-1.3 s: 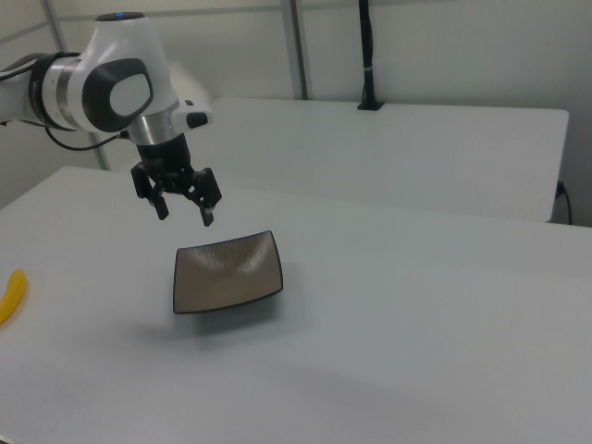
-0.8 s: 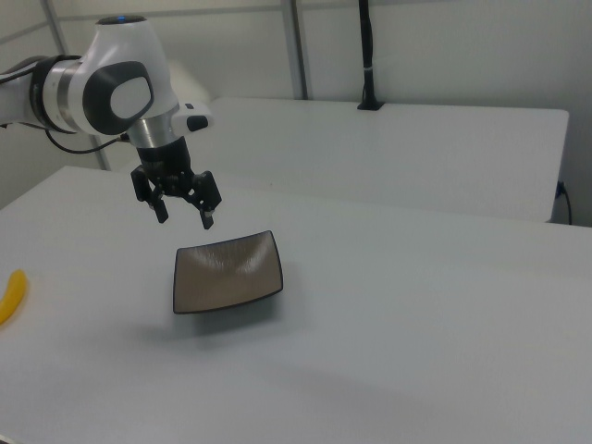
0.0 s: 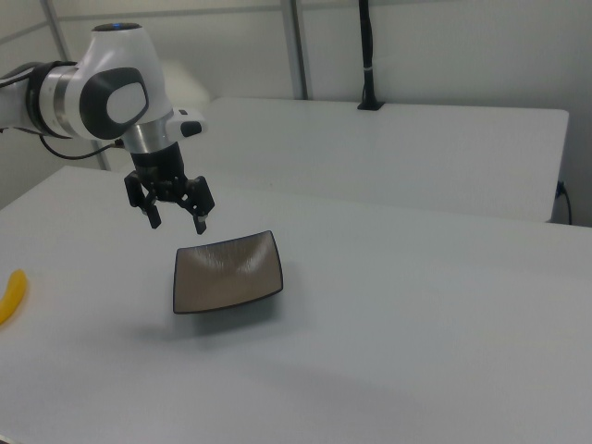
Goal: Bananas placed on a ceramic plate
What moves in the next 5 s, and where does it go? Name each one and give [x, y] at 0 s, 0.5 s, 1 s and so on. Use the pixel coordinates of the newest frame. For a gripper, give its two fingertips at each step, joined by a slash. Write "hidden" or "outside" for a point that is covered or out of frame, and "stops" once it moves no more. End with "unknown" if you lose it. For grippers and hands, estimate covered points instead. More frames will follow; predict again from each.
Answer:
yellow banana: [9, 301] [9, 301] [9, 301] [8, 301] [7, 302] [6, 303] [6, 298] [6, 292] [8, 286] [58, 267] [108, 248]
gripper: [202, 232]/[160, 228] [163, 231]/[120, 229] [88, 241]/[44, 241] [19, 269]/outside [9, 300]/outside [15, 317]/outside [6, 315]/outside [10, 306]/outside [23, 285]/[9, 286] [63, 252]/[48, 255] [120, 236]/[106, 239]

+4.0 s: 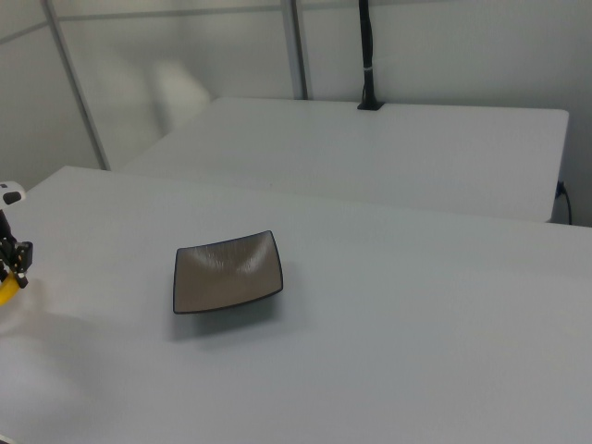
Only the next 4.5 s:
yellow banana: [6, 287] [56, 268] [106, 249] [153, 236] [189, 252] [225, 269] [234, 273] stops
gripper: [22, 287]/[8, 288] [61, 254]/[46, 256] [117, 236]/[103, 239] [177, 231]/[163, 235] [225, 239]/[208, 242] [245, 230]/[203, 239] [235, 230]/[193, 234] [215, 219]/[173, 217] [218, 218]/[176, 213] [225, 220]/[183, 212]

